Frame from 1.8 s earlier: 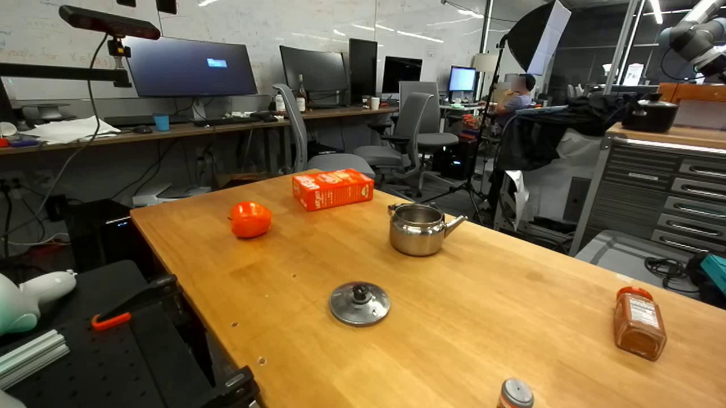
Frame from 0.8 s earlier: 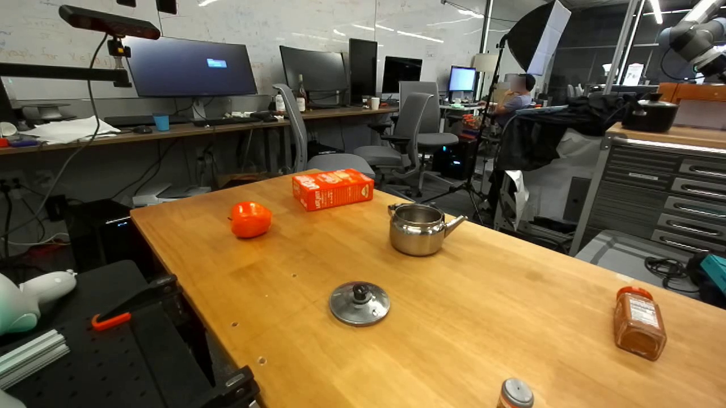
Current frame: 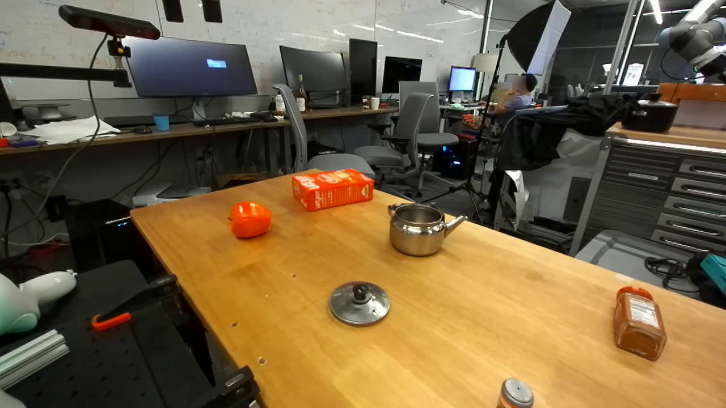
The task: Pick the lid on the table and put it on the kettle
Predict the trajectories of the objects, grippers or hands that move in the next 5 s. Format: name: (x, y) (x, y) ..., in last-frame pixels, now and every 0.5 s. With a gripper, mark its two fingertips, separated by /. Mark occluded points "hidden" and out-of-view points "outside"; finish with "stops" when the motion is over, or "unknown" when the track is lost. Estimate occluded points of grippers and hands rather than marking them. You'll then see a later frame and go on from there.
gripper: (215, 21)/(178, 21) (253, 44)/(218, 44) (284, 64)/(251, 59) (324, 106)/(291, 94) (343, 164)/(311, 145) (349, 191)/(319, 169) (356, 216)/(327, 190) (370, 234)/(339, 209) (376, 257)/(345, 229) (375, 280)/(344, 250) (374, 296)/(342, 264)

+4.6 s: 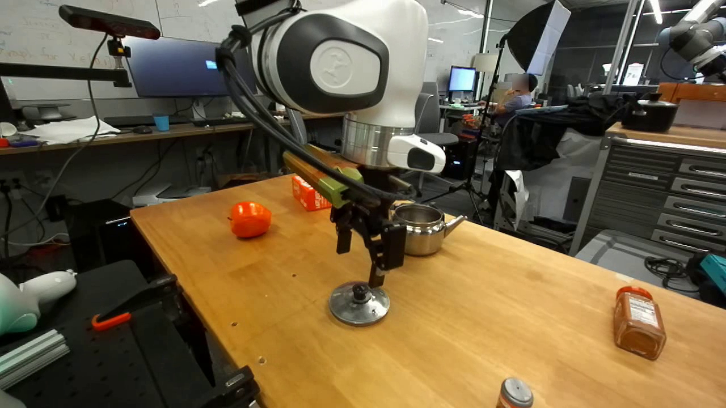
round metal lid with black knob: (360, 303) (360, 303) (360, 303) (360, 303) (357, 297) (356, 278) (361, 250) (366, 221) (378, 205) (393, 195) (408, 185)
gripper: (374, 284)/(343, 254) (374, 297)/(342, 265) (377, 304)/(345, 272) (379, 312)/(349, 282) (366, 297)/(355, 287) (361, 276)/(352, 267) (363, 253)/(353, 245) (370, 217)/(360, 211) (386, 194)/(376, 188) (401, 178)/(391, 173) (416, 182)/(406, 177)

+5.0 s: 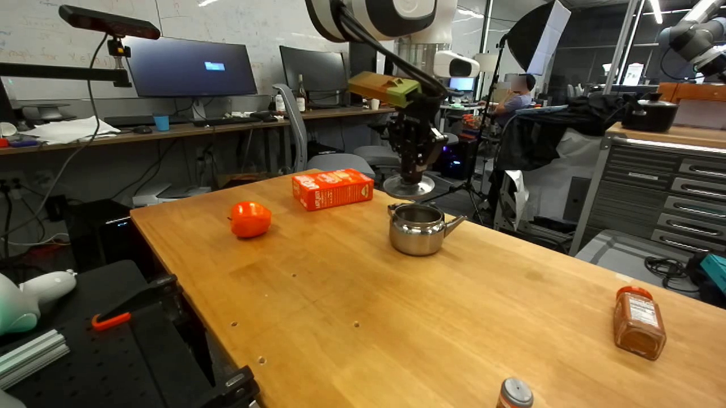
round metal lid with black knob: (408, 185) (413, 194) (417, 203) (417, 207) (417, 211) (417, 208) (417, 204) (417, 208) (416, 213) stops
gripper: (416, 182)/(406, 177) (423, 189)/(414, 185) (424, 199)/(415, 194) (424, 205)/(415, 200) (423, 208)/(414, 203) (424, 200)/(415, 195) (424, 200)/(415, 195) (425, 209)/(417, 203) (425, 214)/(416, 208) (424, 211)/(405, 200) (410, 163)/(379, 150)

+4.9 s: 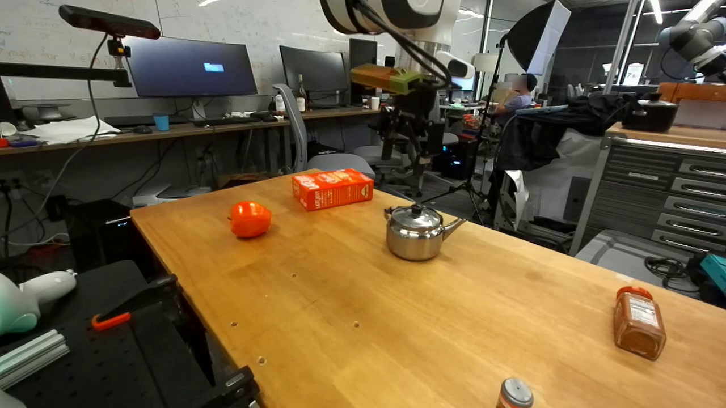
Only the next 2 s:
gripper: (418, 177)/(388, 163) (390, 134)/(356, 126) (370, 110)/(332, 108) (339, 93)/(299, 91) (312, 84)/(272, 76)

